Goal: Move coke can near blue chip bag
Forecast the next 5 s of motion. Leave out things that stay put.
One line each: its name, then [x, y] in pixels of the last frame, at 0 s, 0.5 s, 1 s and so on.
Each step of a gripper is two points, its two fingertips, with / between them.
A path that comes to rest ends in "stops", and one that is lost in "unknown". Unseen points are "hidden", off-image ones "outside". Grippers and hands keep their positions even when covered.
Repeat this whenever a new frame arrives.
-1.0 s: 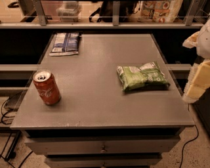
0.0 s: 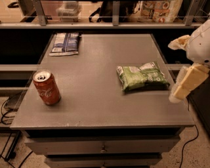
robot gripper: [173, 100]/[170, 46] [153, 98]/[152, 47] [141, 97]/[142, 48] [126, 99]/[129, 52] [112, 100]/[116, 55] [91, 103]/[101, 62] [79, 105]/[92, 65] [73, 106]/[86, 65] [61, 106]/[75, 65] [51, 106]/[63, 69] [42, 103]/[52, 75]

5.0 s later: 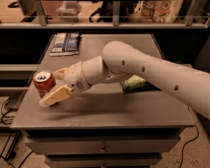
red Coca-Cola can: [47, 88] [46, 88] [51, 86] [64, 74] [73, 66] [75, 63] [77, 56] [80, 50] [84, 46] [86, 44] [86, 42]
robot gripper: [42, 103]/[52, 75] [39, 99]/[50, 77] [45, 93]/[54, 75] [58, 81]/[67, 64] [67, 74]/[76, 57] [69, 70]/[79, 55] [71, 62]/[82, 49] [73, 55]/[84, 43] [76, 50]/[87, 40] [79, 48]/[90, 39] [79, 46]/[90, 37]

